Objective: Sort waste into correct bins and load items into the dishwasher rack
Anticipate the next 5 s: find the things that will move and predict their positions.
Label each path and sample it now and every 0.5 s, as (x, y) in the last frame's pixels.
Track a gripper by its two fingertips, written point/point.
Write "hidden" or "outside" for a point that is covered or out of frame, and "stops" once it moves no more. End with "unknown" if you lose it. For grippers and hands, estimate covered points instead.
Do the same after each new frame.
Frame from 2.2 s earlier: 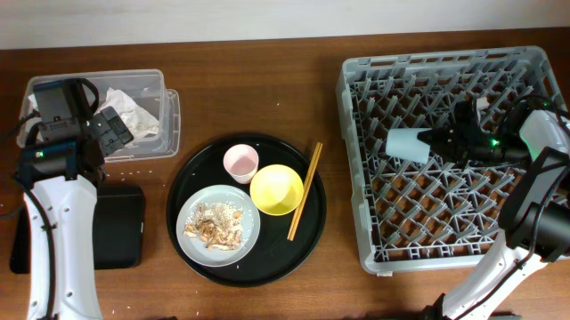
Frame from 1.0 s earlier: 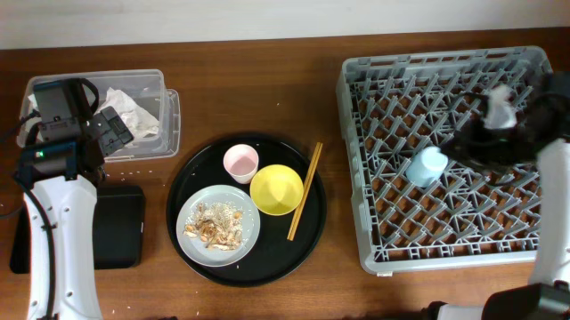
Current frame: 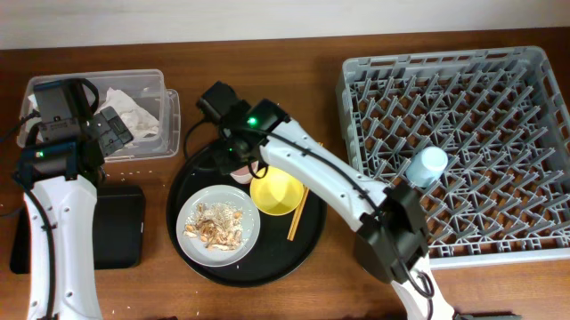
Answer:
pink cup: (240, 164) (240, 164) hidden (372, 94) (395, 134) (439, 97) (428, 116) (436, 122) (445, 135) (451, 142) (451, 142)
robot's right gripper: (225, 161)/(236, 155) (221, 164)/(232, 158) (221, 166)/(222, 166) (354, 89)/(354, 89) (387, 123)/(388, 123) (441, 91)/(441, 91) (437, 106)/(437, 107) (450, 116)/(451, 120) (492, 136)/(494, 141) (454, 103)/(460, 106) (274, 151)/(305, 130)

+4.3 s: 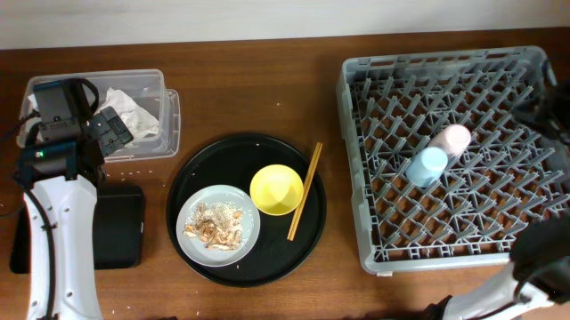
robot's right gripper: (508, 109)/(513, 114) (329, 130)/(364, 122) (236, 184)/(264, 154) (234, 187)/(261, 156) (233, 186)/(260, 156) (218, 177)/(245, 146) (211, 174)/(251, 155) (227, 165)/(269, 155) (241, 175)/(269, 175) (243, 186)/(258, 187) (251, 189)/(254, 189)

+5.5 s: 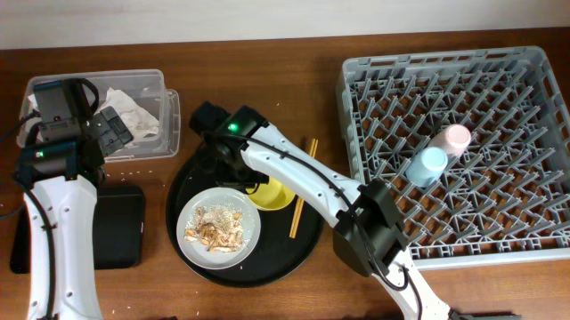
yellow bowl: (271, 186) (330, 136) (347, 155) (364, 175) (381, 194) (376, 193) (379, 192) (387, 196) (393, 213) (398, 228) (399, 228)
robot's right gripper: (243, 183)/(243, 183) (302, 129)/(302, 129) (420, 159)/(420, 159) (386, 194)/(387, 194) (382, 192)/(382, 192) (380, 183)/(380, 183) (380, 182)/(380, 182) (398, 181)/(399, 183) (429, 175)/(437, 186) (424, 192)/(440, 198) (396, 240)/(396, 240)

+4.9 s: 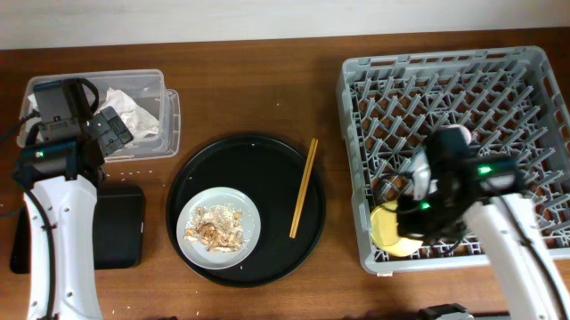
robot's right gripper: (402, 234)/(403, 234) (400, 231)/(400, 231) (412, 209)/(412, 209) (420, 201)/(468, 216) (441, 186)/(487, 210) (454, 189)/(498, 218) stops

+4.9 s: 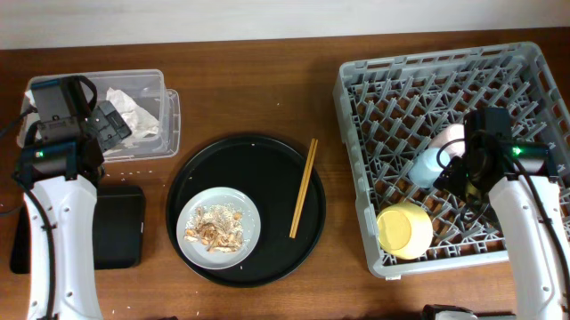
robot's left gripper: (62, 149)/(109, 122) (147, 136)/(180, 115) (178, 164)/(215, 145) (188, 157)/(231, 146) (207, 162)/(247, 153) (131, 165)/(170, 141) (84, 207)/(117, 169) stops
robot's right gripper: (454, 188)/(498, 218) (454, 189)/(498, 218) (454, 188)/(497, 217) (454, 188)/(497, 218) (454, 188)/(497, 218) (454, 188)/(498, 217) (454, 186)/(497, 215) (370, 173)/(407, 196) (288, 194)/(331, 200) (282, 205)/(323, 209) (263, 208)/(303, 205)

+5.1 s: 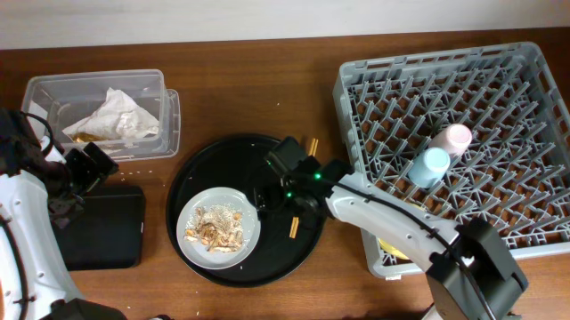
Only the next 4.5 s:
wooden chopstick: (305, 188) (305, 188) (305, 188) (305, 188) (305, 188) (303, 188) (301, 188) (301, 188) (306, 179) (338, 137)
robot's right gripper: (258, 209)/(298, 205) (259, 206)/(299, 203) (262, 206)/(302, 203) (277, 201)/(318, 202) (282, 200)/(309, 201) (290, 202)/(303, 203) (295, 203)/(300, 203) (300, 202)/(300, 202) (301, 203)/(301, 203) (329, 160)/(330, 160)

